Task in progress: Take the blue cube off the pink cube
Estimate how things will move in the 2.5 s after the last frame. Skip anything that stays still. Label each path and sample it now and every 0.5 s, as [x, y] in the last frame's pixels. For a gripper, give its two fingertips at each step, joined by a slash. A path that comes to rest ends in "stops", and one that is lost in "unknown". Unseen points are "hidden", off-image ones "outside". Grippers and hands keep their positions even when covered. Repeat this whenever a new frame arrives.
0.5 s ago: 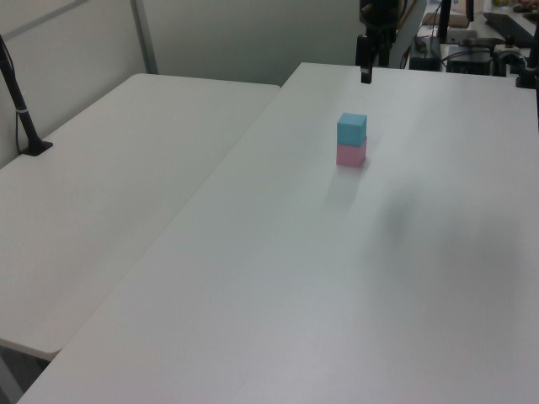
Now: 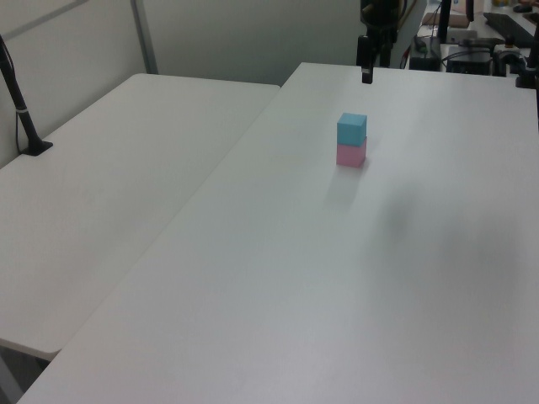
blue cube: [352, 130] [352, 130] [352, 130] [352, 130] [345, 134] [331, 169]
gripper: [384, 68]/[368, 83] [383, 68]/[369, 84] [370, 90]/[359, 106] [362, 115]/[350, 132] [355, 127]/[349, 139] [334, 165]/[328, 179]

